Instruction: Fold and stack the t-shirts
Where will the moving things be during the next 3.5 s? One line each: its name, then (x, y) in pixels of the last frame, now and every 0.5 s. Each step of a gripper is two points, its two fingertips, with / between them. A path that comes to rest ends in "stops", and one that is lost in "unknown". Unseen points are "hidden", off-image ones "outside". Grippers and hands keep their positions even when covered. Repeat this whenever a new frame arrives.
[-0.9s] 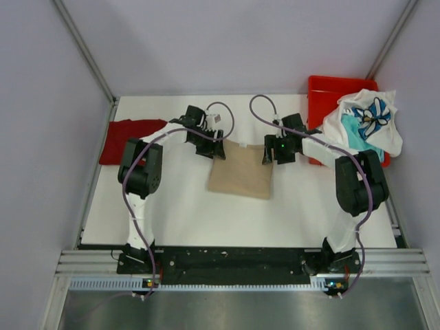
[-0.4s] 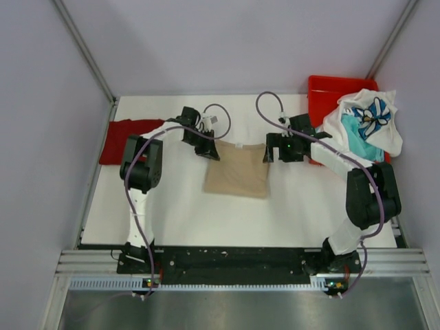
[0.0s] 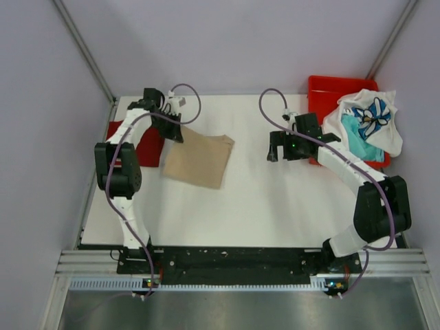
folded tan t-shirt: (198, 158) (166, 147) (144, 140) (137, 141) stops
robot's left gripper: (183, 141)/(183, 141) (154, 128)/(154, 128) (129, 117)/(129, 117) (114, 115)/(118, 116) (104, 113)/(126, 123) (154, 150)/(173, 163) (160, 180)/(179, 191) (159, 173)/(179, 182)
robot's right gripper: (268, 158)/(289, 156) (273, 162)/(295, 159) (275, 164)/(297, 159) (276, 165)/(298, 160) (276, 164)/(298, 160) (279, 166)/(301, 162) (284, 179)/(306, 177) (289, 176)/(312, 175)

